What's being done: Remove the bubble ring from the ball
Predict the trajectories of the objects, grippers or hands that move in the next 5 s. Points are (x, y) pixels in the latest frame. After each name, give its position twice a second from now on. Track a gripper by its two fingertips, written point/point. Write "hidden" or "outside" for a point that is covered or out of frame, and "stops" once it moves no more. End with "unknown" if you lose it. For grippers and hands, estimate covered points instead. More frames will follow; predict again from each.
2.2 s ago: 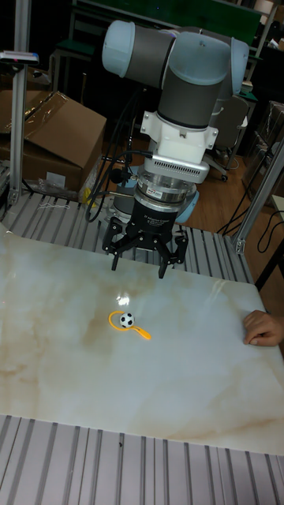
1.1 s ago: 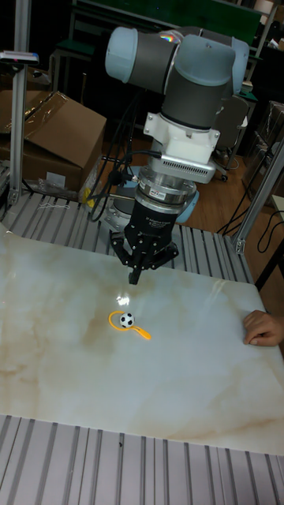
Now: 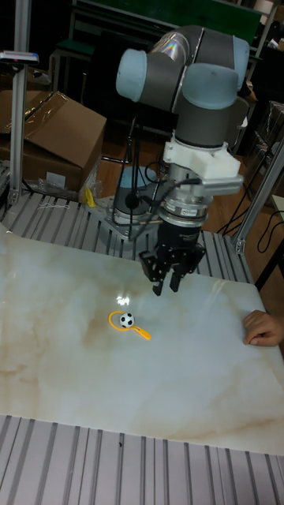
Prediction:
black two-finger gripper: (158, 295)/(174, 291) (158, 302)/(172, 296) (156, 306)/(169, 299) (153, 306)/(166, 299) (150, 304)/(162, 298) (147, 309)/(160, 302) (144, 316)/(157, 309) (141, 325)/(154, 318) (139, 332)/(152, 325) (138, 335)/(150, 328) (138, 338)/(149, 331)

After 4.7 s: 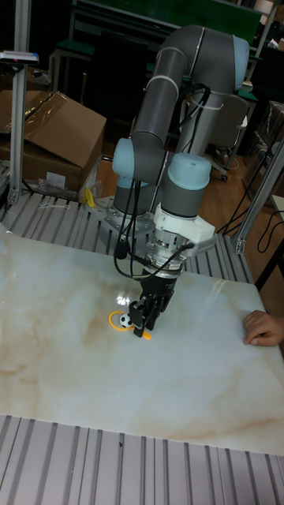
orange bubble ring: (129, 325) (129, 325) (130, 324) (132, 323) (133, 318) (131, 310) (123, 308) (116, 305) (112, 309) (108, 317) (104, 325)
small soccer ball: (127, 320) (127, 320) (129, 318) (131, 316) (131, 312) (133, 310) (142, 313) (150, 317) stops
black two-finger gripper: (138, 336)/(150, 329) (138, 339)/(148, 332) (140, 337)/(148, 333) (141, 336)/(147, 333) (141, 332)/(148, 329) (137, 325)/(144, 322) (125, 322)/(133, 321) (112, 320)/(122, 321) (109, 319)/(119, 320) (107, 318)/(119, 319) (106, 317)/(118, 318)

